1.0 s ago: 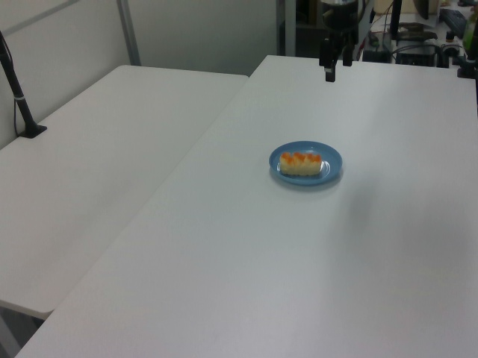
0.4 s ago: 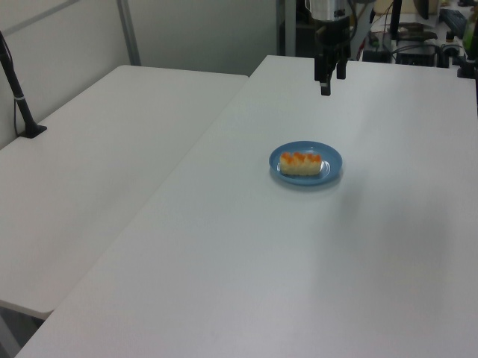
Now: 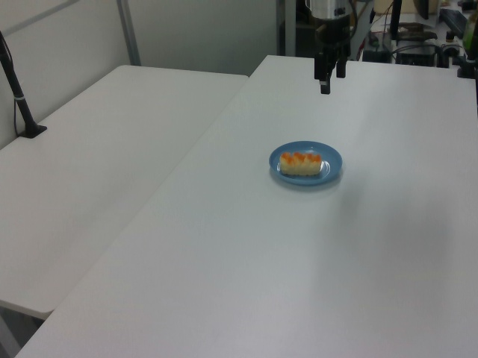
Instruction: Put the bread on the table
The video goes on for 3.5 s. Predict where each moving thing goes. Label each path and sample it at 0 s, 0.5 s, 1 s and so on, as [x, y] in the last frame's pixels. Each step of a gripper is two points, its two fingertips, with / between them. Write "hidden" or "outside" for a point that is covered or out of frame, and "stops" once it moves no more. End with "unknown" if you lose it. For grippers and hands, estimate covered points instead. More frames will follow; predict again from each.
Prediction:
bread with orange topping: [300, 164] [300, 164] [300, 164] [300, 165] [312, 143] [366, 150] [382, 172] [382, 174]
gripper: [340, 79]/[326, 95] [325, 100]/[312, 116] [301, 142]/[290, 160] [303, 159]/[298, 175] [310, 142]/[307, 150] [371, 145]/[369, 154] [385, 170]/[383, 182] [374, 152]/[370, 172]

